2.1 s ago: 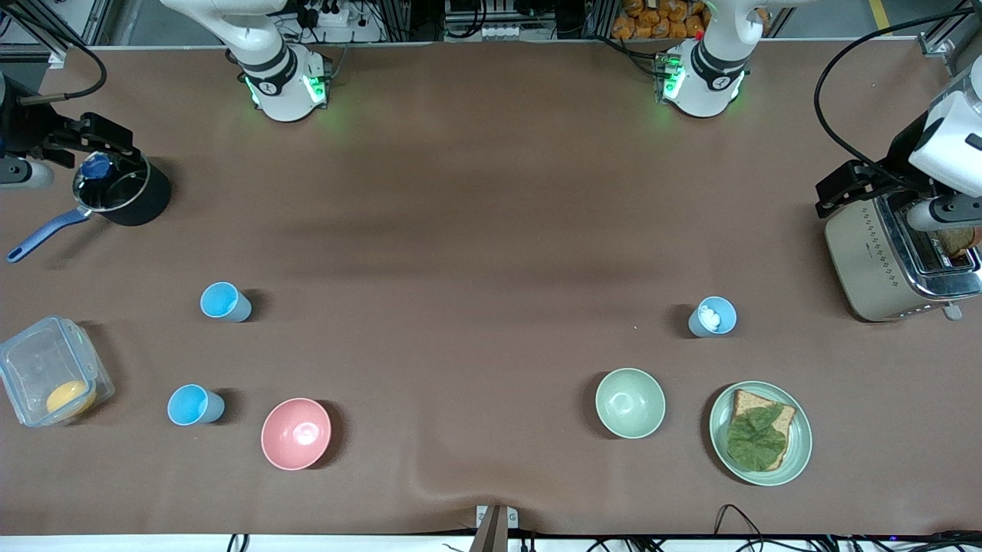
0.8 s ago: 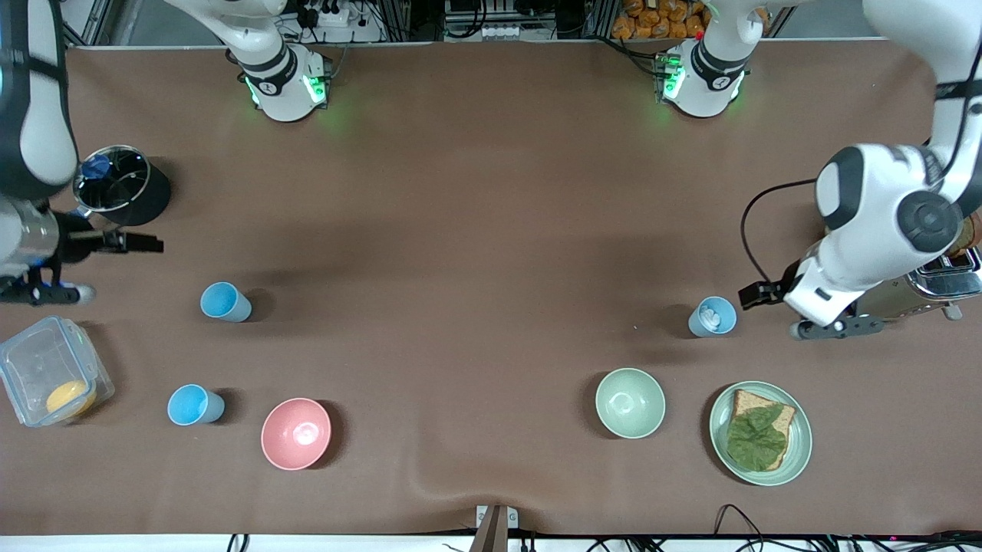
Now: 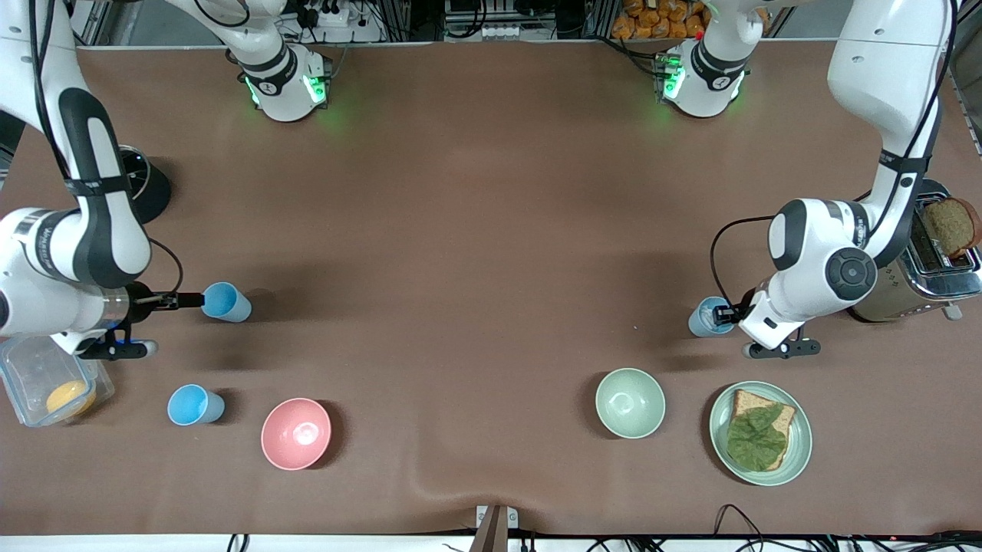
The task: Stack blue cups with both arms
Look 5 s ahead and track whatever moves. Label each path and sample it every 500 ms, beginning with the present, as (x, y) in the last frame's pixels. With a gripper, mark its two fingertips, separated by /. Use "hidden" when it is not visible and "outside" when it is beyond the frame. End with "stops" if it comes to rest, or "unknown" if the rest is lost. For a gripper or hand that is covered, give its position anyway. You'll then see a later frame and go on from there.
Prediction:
empty blue cup: (226, 302) (226, 302) (226, 302) (226, 301) (224, 300) (229, 297) (259, 280) (299, 263) (388, 252) (458, 246) (478, 255)
blue cup with white contents: (712, 317) (699, 319) (627, 313) (548, 300) (506, 290) (493, 280) stops
robot's left gripper: (719, 321)/(743, 319) (716, 320)/(717, 320) (645, 317)/(647, 317) (549, 298)/(551, 298) (520, 289)/(521, 289) (504, 281)/(512, 280) (492, 304)/(532, 295) (546, 321)/(595, 314) (657, 318)/(710, 313) (727, 297)/(784, 291) (760, 266)/(821, 260)
robot's right gripper: (159, 301)/(200, 300) (177, 301)/(217, 298) (187, 302)/(225, 299) (208, 301)/(217, 300) (211, 301)/(212, 301) (198, 305)/(200, 304) (199, 282)/(201, 282) (291, 265)/(293, 264) (407, 246)/(409, 246) (440, 253)/(442, 252) (464, 258)/(466, 258)

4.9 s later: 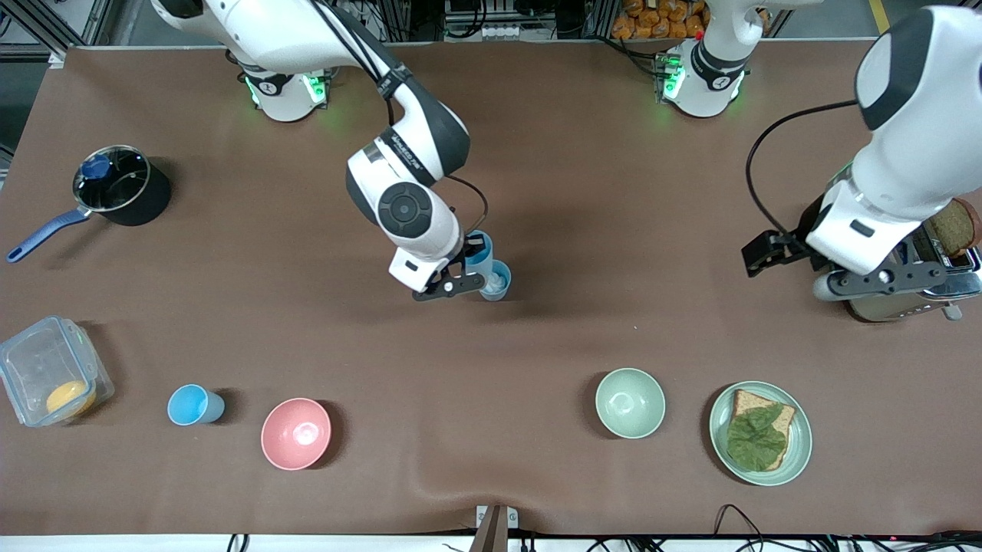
empty blue cup: (476, 253) (485, 259) (486, 262) (492, 269) stops
robot's left gripper: (752, 271)/(812, 265) (793, 248)/(856, 242) (810, 222)/(875, 217) (815, 211)/(878, 204) (824, 192)/(888, 186) (820, 190)/(882, 184) (820, 192)/(883, 187) (820, 196)/(883, 190) (819, 195)/(882, 190) (820, 195)/(883, 190) (830, 189)/(895, 183)
robot's right gripper: (459, 257)/(461, 257) (469, 263)/(471, 263) (471, 266)/(473, 266) (464, 268)/(483, 263) (444, 280)/(487, 270) (354, 305)/(399, 289) (226, 282)/(278, 269) (166, 230)/(221, 221) (144, 211)/(199, 205) (138, 202)/(193, 197) (123, 198)/(179, 194)

